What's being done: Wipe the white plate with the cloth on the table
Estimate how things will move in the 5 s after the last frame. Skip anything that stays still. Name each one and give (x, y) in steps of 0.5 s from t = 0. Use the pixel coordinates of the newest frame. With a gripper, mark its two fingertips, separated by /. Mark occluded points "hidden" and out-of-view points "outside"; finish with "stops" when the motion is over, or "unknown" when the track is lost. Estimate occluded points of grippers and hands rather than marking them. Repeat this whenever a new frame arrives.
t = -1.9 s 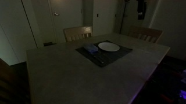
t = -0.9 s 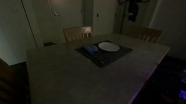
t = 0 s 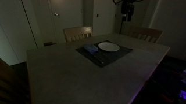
gripper: (128, 21)/(124, 21) (114, 22)/(107, 23) (103, 25)/(95, 26) (101, 25)/(93, 26) (98, 27)/(89, 28) (95, 33)/(86, 35) (93, 38)/(84, 40) (92, 41)/(83, 43) (93, 44)/(84, 45) (94, 48)/(85, 50) (94, 48)/(85, 50)

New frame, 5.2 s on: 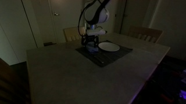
blue cloth: (92, 48) (91, 48) (90, 46) (88, 43) (87, 41) (88, 35) (96, 36) (106, 40) (106, 41) (107, 41) (109, 43)
gripper: (94, 47)/(86, 49) (93, 47)/(87, 48) (91, 47)/(89, 47) (88, 45)/(87, 45) (85, 39)/(84, 39) (87, 33)/(87, 33) (96, 34)/(95, 34) (104, 38)/(103, 38) (105, 39)/(105, 39) (105, 38)/(104, 38) (107, 40)/(107, 41)

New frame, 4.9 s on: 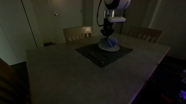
blue cloth: (109, 42) (110, 45) (114, 47) (114, 46) (112, 46) (110, 46) (108, 46) (108, 46) (110, 46) (112, 46) (113, 46)
gripper: (107, 40)/(106, 40) (109, 43)/(108, 43) (113, 47)/(113, 47) (114, 46)/(113, 46) (112, 46)/(111, 46) (109, 46)/(108, 46) (105, 46)/(105, 46) (108, 48)/(107, 48) (116, 48)/(115, 48) (115, 47)/(114, 47) (111, 46)/(110, 46)

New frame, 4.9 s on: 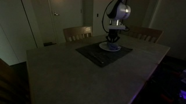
blue cloth: (113, 46) (113, 46) (113, 46) (112, 46) (110, 46) (108, 46) (113, 46) (114, 46) (110, 46) (102, 45) (95, 45)
gripper: (112, 46)/(112, 46) (108, 47)/(107, 47) (109, 47)/(108, 47) (115, 46)/(114, 46) (112, 46)/(112, 46) (107, 47)/(106, 47) (111, 48)/(111, 48) (114, 47)/(113, 47) (108, 46)/(108, 46) (99, 43)/(98, 43) (93, 45)/(93, 45)

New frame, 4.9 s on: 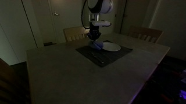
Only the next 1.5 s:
blue cloth: (96, 45) (92, 44) (89, 43) (86, 42)
gripper: (94, 44)/(94, 44) (92, 47)/(91, 47) (89, 39)/(88, 40) (85, 42)/(84, 42)

